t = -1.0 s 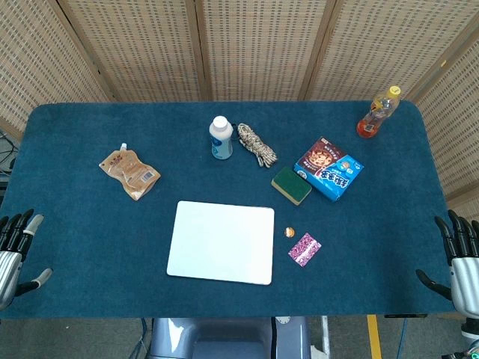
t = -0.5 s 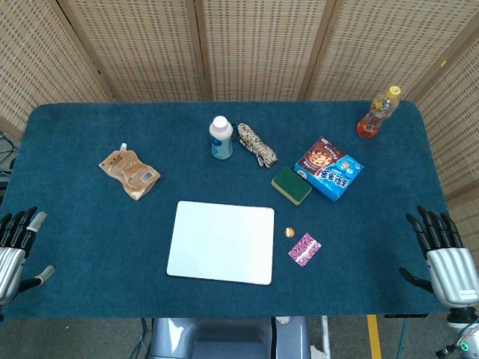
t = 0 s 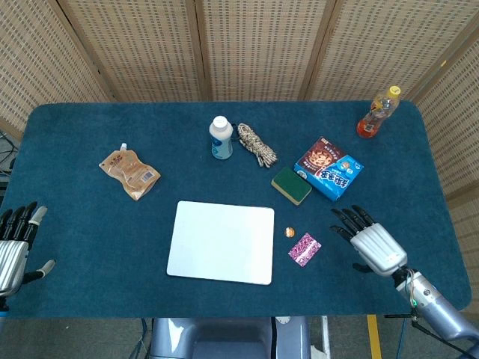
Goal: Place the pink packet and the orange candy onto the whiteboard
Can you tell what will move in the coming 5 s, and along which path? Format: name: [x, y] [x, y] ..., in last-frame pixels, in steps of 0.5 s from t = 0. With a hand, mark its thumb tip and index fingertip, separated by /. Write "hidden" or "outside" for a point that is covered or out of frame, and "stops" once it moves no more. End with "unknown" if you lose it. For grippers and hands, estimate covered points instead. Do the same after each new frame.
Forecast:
pink packet: [305, 249] [305, 249] [305, 249] [305, 249] [305, 250] [302, 251] [290, 247] hidden [235, 244] stops
right robot hand: [353, 266]/[331, 227] [323, 257]/[308, 235] [302, 256]/[290, 242] [297, 255]/[285, 242] [296, 255]/[285, 243] [292, 254]/[283, 242] [263, 249]/[253, 236] [230, 245]/[218, 230] [249, 237]/[233, 211] [294, 238]/[283, 214] [291, 236]/[282, 217]

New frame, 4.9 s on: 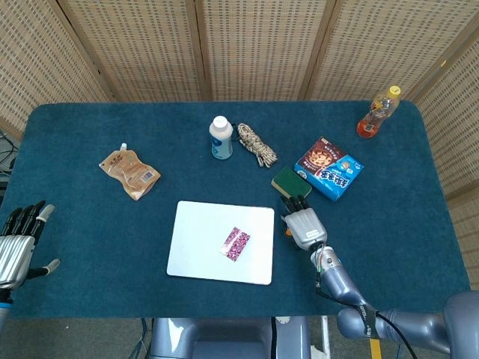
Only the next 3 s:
orange candy: [289, 233] [289, 233] [289, 234] [287, 235] [262, 231] [237, 242] [231, 237]
right robot hand: [291, 236]/[282, 217] [291, 236]/[283, 216] [291, 238]/[286, 222] [289, 240]/[282, 222] [266, 237]/[258, 220] [241, 246]/[233, 231] [237, 244]/[228, 222]

